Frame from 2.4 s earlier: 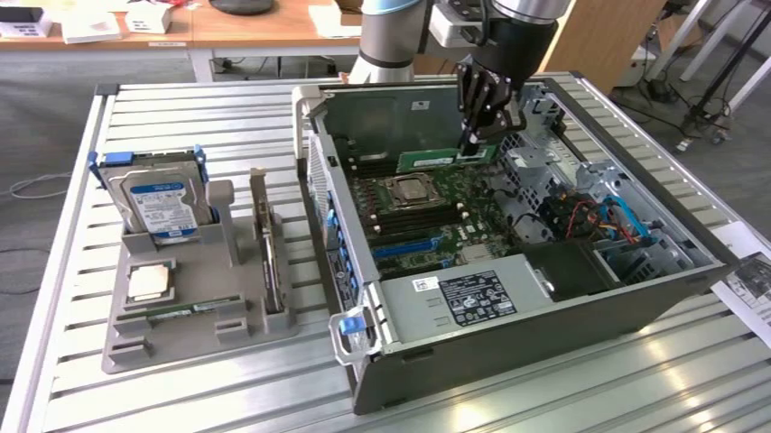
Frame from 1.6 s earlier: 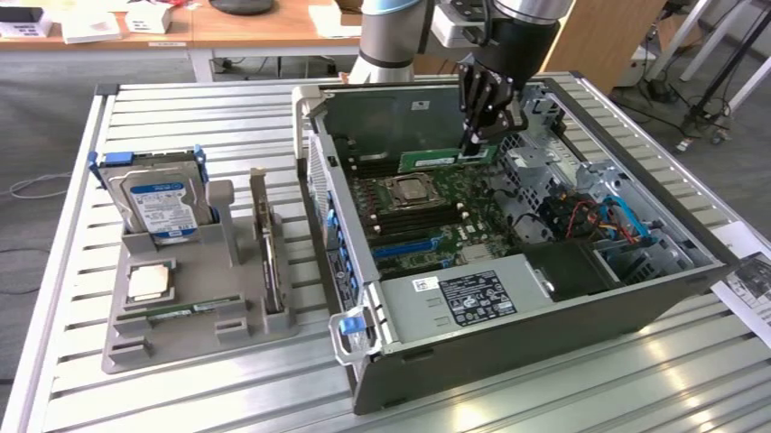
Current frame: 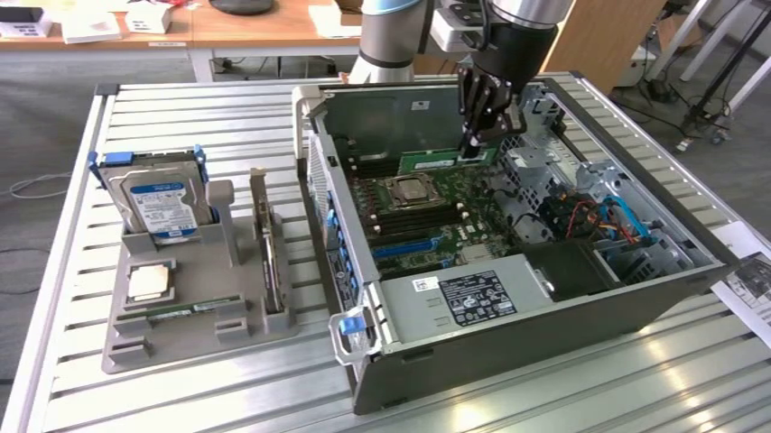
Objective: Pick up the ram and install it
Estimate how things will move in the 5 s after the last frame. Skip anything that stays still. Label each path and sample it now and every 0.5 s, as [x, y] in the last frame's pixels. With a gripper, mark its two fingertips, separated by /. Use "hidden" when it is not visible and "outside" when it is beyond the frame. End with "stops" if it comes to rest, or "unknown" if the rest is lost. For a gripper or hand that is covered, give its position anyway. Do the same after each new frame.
green RAM stick: [447, 160] [447, 163] [446, 166] [446, 168] [446, 171] [445, 173] [444, 176] [443, 178] stops
black robot gripper: [469, 158]/[467, 154] [468, 160]/[467, 157] [467, 163]/[466, 160] [467, 166]/[465, 163] [466, 169]/[465, 165] [465, 170]/[464, 167] [464, 173]/[463, 170] [462, 176]/[461, 172] stops

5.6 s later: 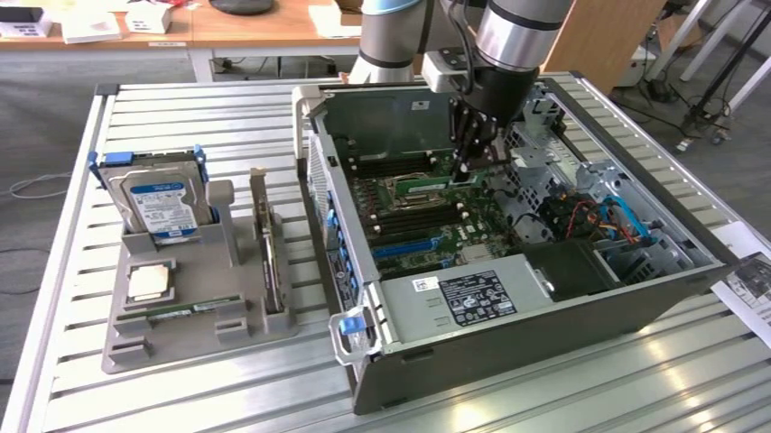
green RAM stick: [441, 184] [440, 185] [440, 186] [439, 188] [438, 191] [437, 193] [436, 196] stops
black robot gripper: [460, 182]/[459, 178] [458, 182]/[457, 178] [458, 182]/[456, 179] [457, 185]/[456, 182] [456, 188]/[455, 184] [455, 190]/[453, 186] [453, 192]/[452, 189] stops

